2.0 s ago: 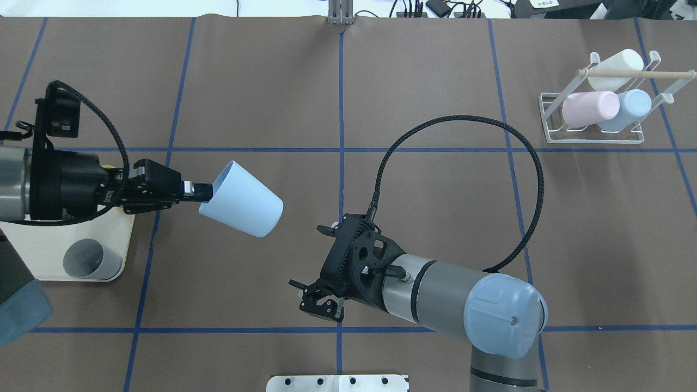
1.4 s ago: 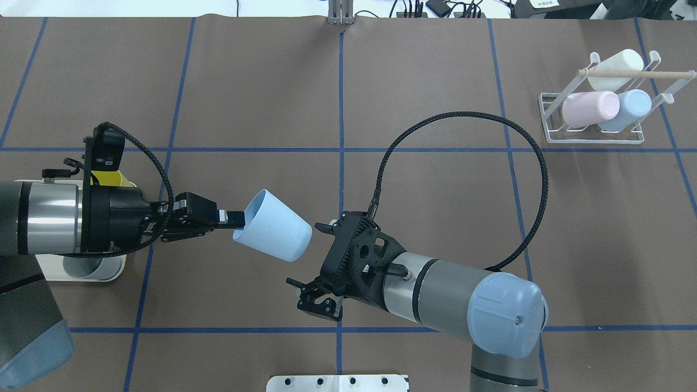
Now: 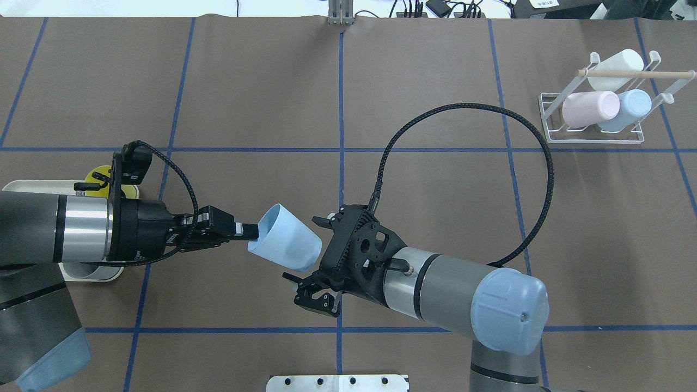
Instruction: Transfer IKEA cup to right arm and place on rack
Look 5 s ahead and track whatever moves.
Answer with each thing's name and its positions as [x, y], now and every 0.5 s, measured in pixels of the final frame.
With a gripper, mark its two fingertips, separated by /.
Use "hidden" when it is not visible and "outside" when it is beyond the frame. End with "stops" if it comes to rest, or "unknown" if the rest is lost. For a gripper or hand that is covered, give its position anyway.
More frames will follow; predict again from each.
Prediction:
light blue cup: [285, 237] [286, 238] [288, 238] [289, 237] [290, 235] [294, 233] [301, 227] [333, 198] [397, 149] [484, 107] [589, 95]
robot's left gripper: [257, 232]/[257, 231] [257, 232]/[257, 231] [259, 231]/[259, 231] [259, 231]/[260, 231] [260, 231]/[260, 231] [253, 235]/[264, 228] [223, 231]/[246, 217] [173, 224]/[197, 215] [159, 222]/[183, 216] stops
robot's right gripper: [286, 275]/[313, 224] [287, 271]/[313, 222] [287, 270]/[313, 221] [286, 269]/[311, 221] [288, 262]/[309, 223] [292, 261]/[312, 224] [296, 260]/[316, 224] [324, 230]/[344, 197] [400, 175]/[417, 143] [490, 128]/[501, 92] [613, 102]/[615, 64]

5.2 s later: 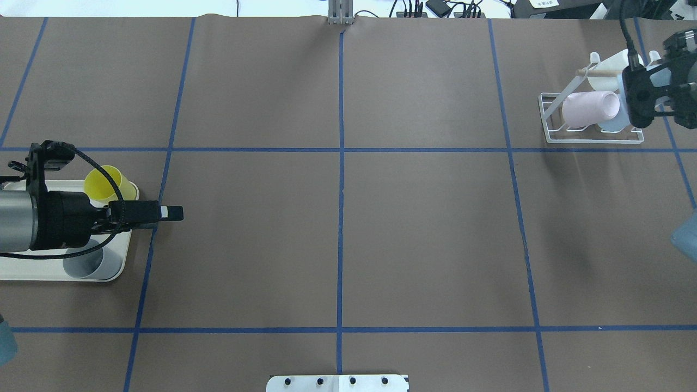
light blue cup: [640, 89] [674, 92] [681, 90] [684, 89] [678, 93] [674, 96] [671, 97] [670, 98] hidden hidden hidden
robot's left gripper: [157, 221]/[182, 214] [158, 221]/[183, 214] [158, 221]/[183, 214] [159, 221]/[183, 214] [160, 222]/[185, 215] [160, 222]/[185, 215] [161, 221]/[186, 214] [162, 221]/[186, 214] [162, 221]/[186, 214] [120, 216]/[146, 213] [37, 206]/[68, 212]
robot's right gripper: [668, 100]/[662, 64] outside/[696, 69] outside outside outside outside/[696, 68] outside/[686, 71] outside/[680, 70] outside/[670, 65] [672, 91]/[645, 57] [614, 119]/[607, 76]

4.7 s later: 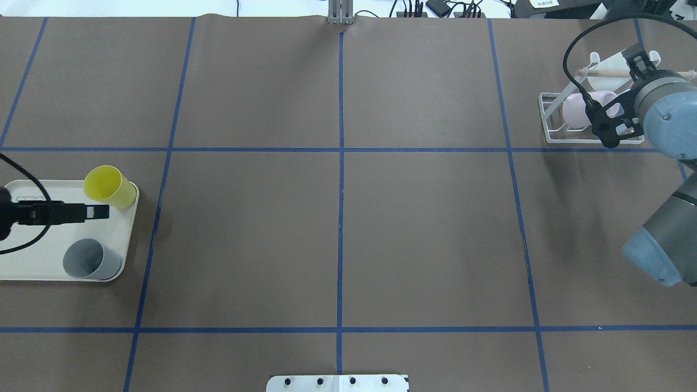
gray cup: [93, 259] [93, 259] [93, 259] [93, 259] [90, 257] [87, 254] [84, 251] [99, 236] [169, 203] [228, 190] [263, 204]
robot's left gripper: [84, 211]/[111, 212] [26, 200]/[60, 207] [29, 208]/[65, 215] [41, 233]/[75, 242] [63, 245]/[79, 248] [74, 247]/[75, 247] [67, 245]/[67, 245] [64, 232]/[65, 232] [148, 197]/[149, 197] [214, 189]/[214, 188] [253, 197]/[253, 197]
robot's right gripper: [653, 99]/[632, 61] [593, 132]/[592, 87] [528, 167]/[542, 122] [500, 179]/[517, 136] [499, 180]/[516, 137] [498, 182]/[516, 139] [492, 185]/[508, 141] [441, 200]/[457, 156] [375, 238]/[390, 192] [339, 268]/[354, 219] [330, 271]/[346, 222]

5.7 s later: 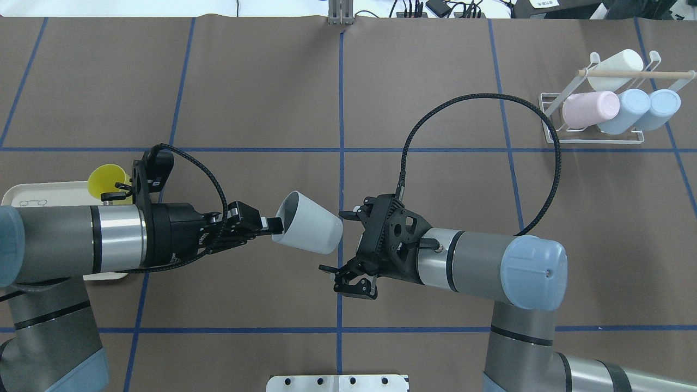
gray cup: [308, 223] [311, 230] [314, 236] [314, 236] [316, 234] [318, 231] [324, 224] [342, 207] [406, 145] [484, 90] [570, 44]
robot's left gripper: [280, 225]/[280, 224] [286, 236]/[286, 235] [286, 237]/[287, 237] [287, 238]/[287, 237] [289, 237]/[290, 236] [291, 236]/[292, 235] [274, 238]/[295, 223] [222, 228]/[247, 213] [118, 211]/[148, 208] [76, 208]/[108, 212] [75, 208]/[107, 211]
robot's right gripper: [322, 267]/[340, 218] [321, 267]/[339, 217] [320, 267]/[338, 217] [319, 265]/[336, 218] [319, 264]/[336, 218] [319, 258]/[332, 222] [321, 257]/[335, 221] [337, 238]/[351, 205] [400, 173]/[416, 143] [504, 105]/[516, 71] [607, 53]/[607, 16]

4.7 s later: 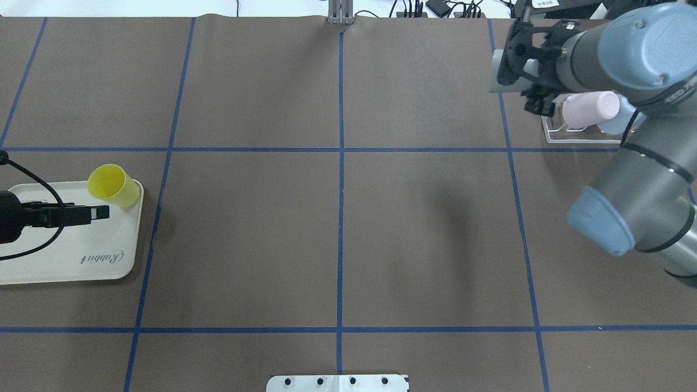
gray cup: [513, 72] [600, 30] hidden hidden hidden hidden hidden [583, 70] [583, 70] hidden hidden
robot's left gripper: [75, 208]/[107, 212] [75, 207]/[107, 211] [75, 206]/[108, 210] [76, 206]/[108, 209] [77, 206]/[109, 209] [78, 206]/[110, 209] [79, 206]/[110, 209] [79, 206]/[110, 209] [70, 210]/[103, 214] [44, 208]/[79, 213] [54, 193]/[90, 193]
robot's right gripper: [545, 83]/[553, 47] [629, 40]/[623, 4] [638, 29]/outside [633, 39]/[622, 9] [634, 45]/[623, 16] [628, 52]/[616, 24] [624, 58]/[611, 31] [624, 63]/[606, 26] [604, 56]/[591, 15] [539, 95]/[542, 49] [465, 151]/[482, 108]

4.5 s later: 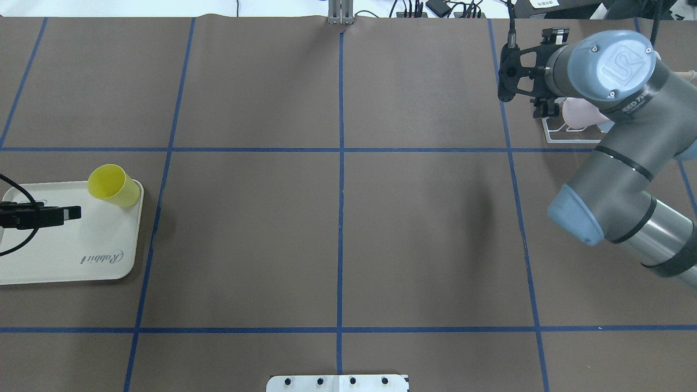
yellow cup: [113, 185] [113, 185] [113, 185] [113, 185] [113, 185] [114, 184] [115, 183] [112, 182] [101, 165] [131, 150] [201, 153]
robot's left gripper: [44, 207]/[79, 212] [55, 192]/[91, 193] [59, 188]/[95, 187] [57, 184]/[93, 184] [54, 184]/[90, 183] [71, 180]/[89, 179] [85, 174]/[99, 174] [89, 174]/[89, 174] [74, 157]/[75, 157] [93, 142]/[93, 142] [176, 137]/[177, 137]
robot's right gripper: [534, 99]/[538, 53] [461, 155]/[478, 111] [438, 174]/[459, 131] [437, 174]/[458, 131] [437, 174]/[458, 131] [439, 175]/[459, 131] [439, 175]/[460, 132] [440, 176]/[460, 132] [429, 183]/[449, 140] [388, 194]/[408, 153] [371, 207]/[389, 169]

